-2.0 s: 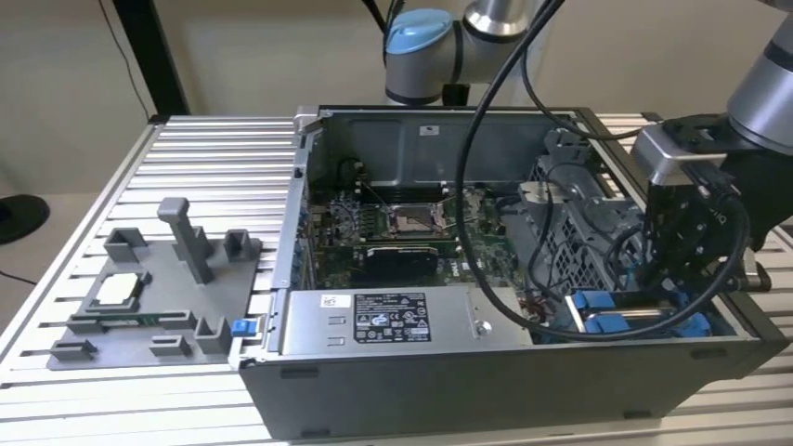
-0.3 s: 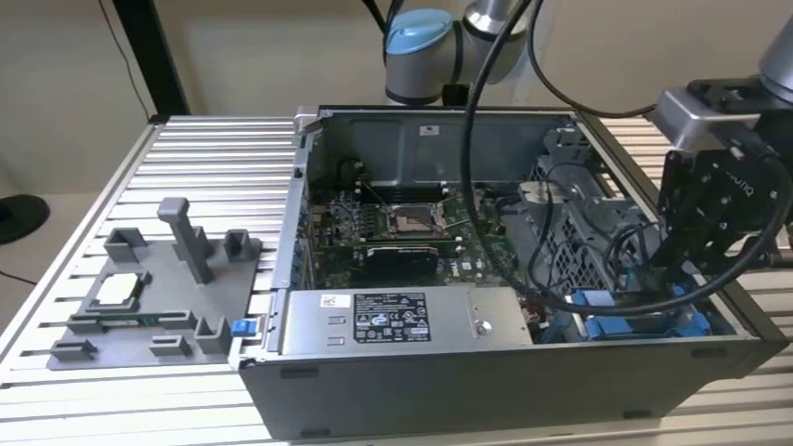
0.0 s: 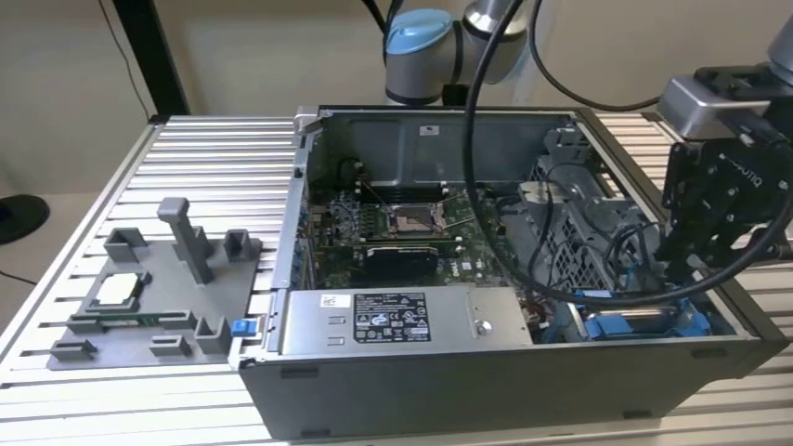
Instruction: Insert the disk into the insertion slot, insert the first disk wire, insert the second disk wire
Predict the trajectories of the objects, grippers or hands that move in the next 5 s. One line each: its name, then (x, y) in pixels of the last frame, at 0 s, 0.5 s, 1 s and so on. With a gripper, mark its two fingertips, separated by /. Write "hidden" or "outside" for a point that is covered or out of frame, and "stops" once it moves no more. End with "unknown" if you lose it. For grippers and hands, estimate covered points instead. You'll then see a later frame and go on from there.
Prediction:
gripper: (670, 263)/(670, 263) (674, 258)/(674, 258) (674, 258)/(674, 258) (675, 257)/(675, 257) (679, 252)/(679, 252) (681, 250)/(681, 250) (681, 249)/(681, 249) (686, 249)/(686, 249) (703, 248)/(703, 248) stops

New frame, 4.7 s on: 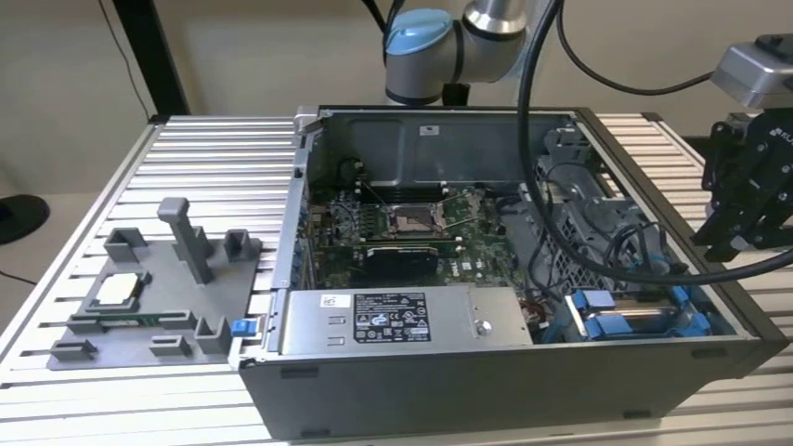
gripper: (709, 248)/(709, 248) (709, 248)/(709, 248) (709, 248)/(709, 248) (691, 206)/(752, 277) (690, 206)/(751, 278) (694, 206)/(756, 278) (697, 207)/(759, 279) (697, 208)/(759, 279) (696, 208)/(757, 280) (692, 212)/(753, 283) (687, 216)/(746, 287)

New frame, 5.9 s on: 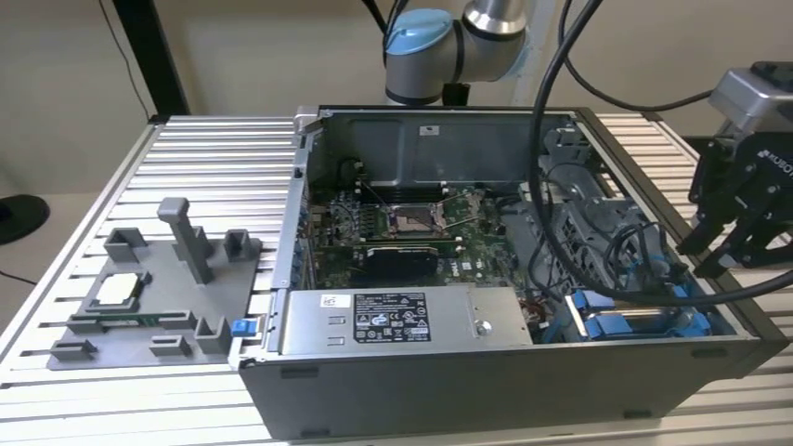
gripper: (679, 220)/(735, 291) (676, 221)/(731, 292) (676, 221)/(730, 292) (674, 220)/(727, 292) (672, 221)/(724, 292) stops

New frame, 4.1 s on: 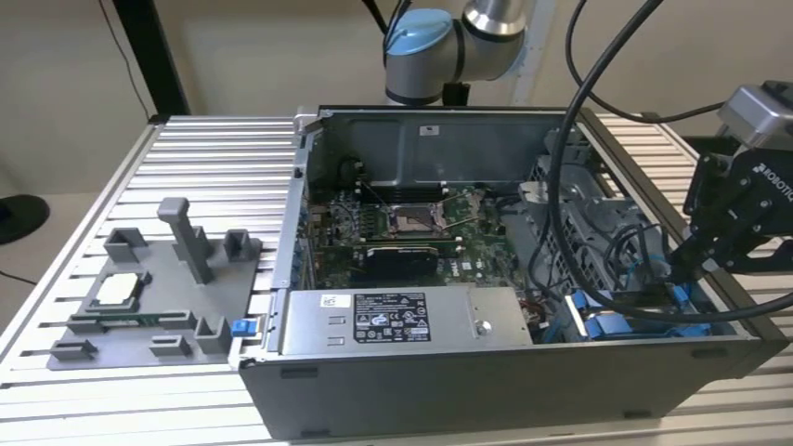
black disk wire: (642, 251) (642, 250) (642, 249) (642, 249) (642, 249) (643, 250) (643, 249) (640, 246) (631, 242) (621, 240) (613, 241)
gripper: (668, 226)/(717, 297) (668, 226)/(718, 297) (669, 223)/(720, 295) (670, 223)/(721, 295) (671, 224)/(722, 295) (674, 235)/(712, 288) (683, 266)/(683, 266) (682, 258)/(682, 258) (668, 253)/(668, 253) (646, 253)/(646, 253) (630, 254)/(630, 254)

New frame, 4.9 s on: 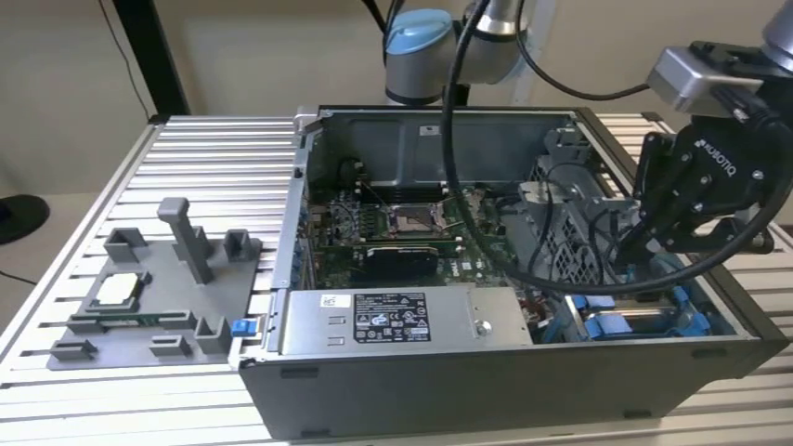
black disk wire: (612, 240) (615, 242) (618, 245) (618, 247) (617, 250) (617, 252) stops
gripper: (630, 253)/(630, 253) (636, 255)/(636, 255) (646, 257)/(646, 257) (640, 261)/(640, 261) (637, 267)/(637, 267) (638, 270)/(638, 270) (642, 272)/(642, 272) (642, 273)/(642, 273) stops

